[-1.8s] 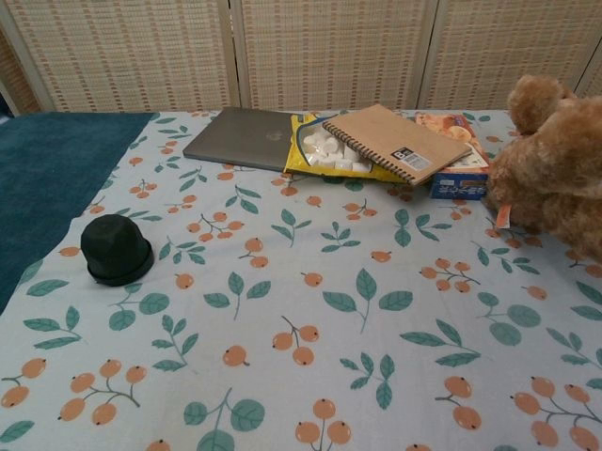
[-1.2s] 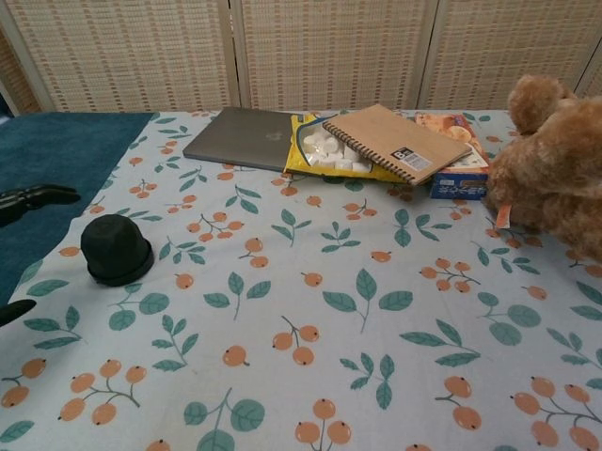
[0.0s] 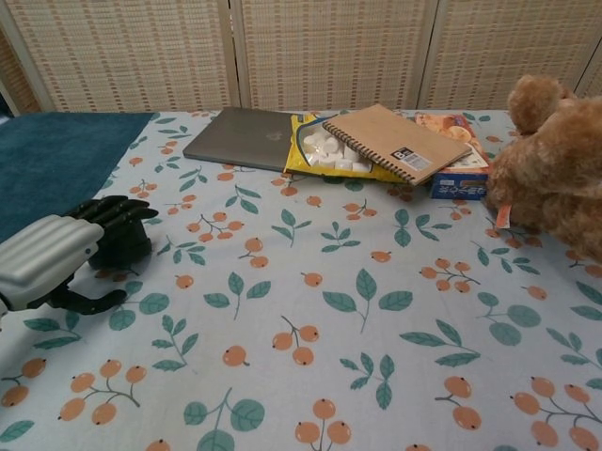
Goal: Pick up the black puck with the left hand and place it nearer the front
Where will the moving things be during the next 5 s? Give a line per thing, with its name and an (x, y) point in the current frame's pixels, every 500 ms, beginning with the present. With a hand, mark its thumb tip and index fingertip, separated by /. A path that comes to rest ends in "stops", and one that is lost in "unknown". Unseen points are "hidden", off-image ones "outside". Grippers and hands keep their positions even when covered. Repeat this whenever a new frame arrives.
black dice cup: (116, 234) (112, 234) (109, 234) (97, 226) (80, 202) (80, 209) (75, 188) (61, 178) (77, 215) (107, 259) (88, 285)
round black dice tray: (120, 248) (117, 247) (113, 247) (102, 239) (88, 217) (84, 206) (73, 173) (62, 177) (83, 226) (114, 270) (95, 297)
left robot hand: (125, 294)/(157, 212) (122, 275)/(146, 228) (121, 263)/(139, 238) (113, 253)/(130, 232) (100, 210)/(112, 200) (85, 179)/(96, 208) (68, 142)/(82, 194) (71, 155)/(82, 174) (106, 224)/(114, 207) (138, 282)/(148, 266) (122, 306)/(144, 281)

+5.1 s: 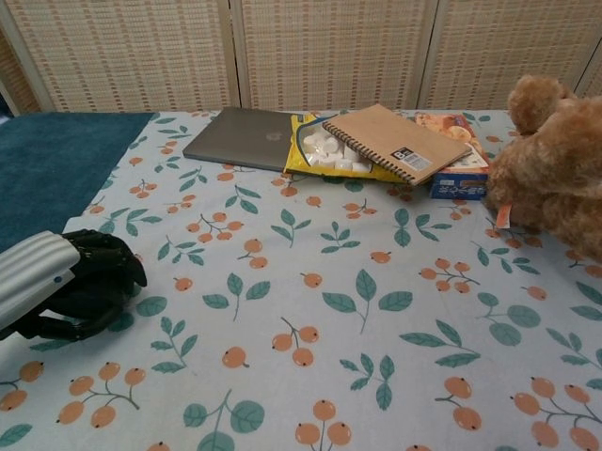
black dice cup: (85, 290) (77, 293) (84, 272) (70, 276) (54, 290) (43, 305) (38, 314) (38, 314) (36, 303) (34, 301) (36, 284)
round black dice tray: (91, 303) (83, 306) (89, 285) (76, 289) (61, 305) (50, 320) (48, 328) (48, 328) (45, 317) (44, 315) (47, 312)
left robot hand: (119, 311)/(144, 284) (115, 316)/(146, 277) (122, 296)/(163, 258) (115, 295)/(154, 240) (91, 322)/(133, 247) (72, 337)/(119, 247) (69, 325)/(111, 225) (59, 343)/(114, 248) (35, 332)/(93, 266) (24, 326)/(76, 272) (20, 307)/(66, 256)

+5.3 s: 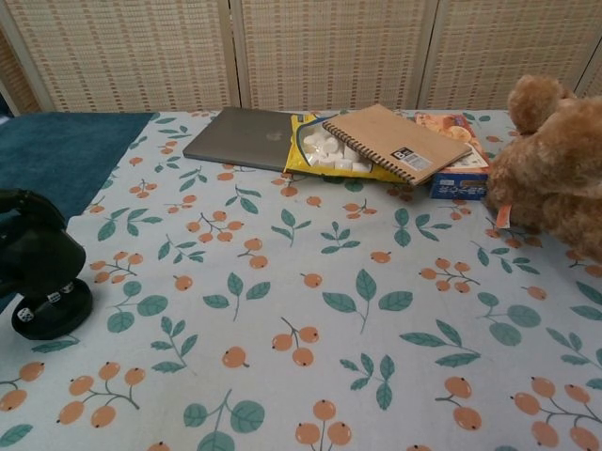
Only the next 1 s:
black dice cup: (39, 259) (22, 241) (30, 245)
left robot hand: (21, 281)/(64, 228) (2, 255)/(44, 210) (0, 240)/(37, 185)

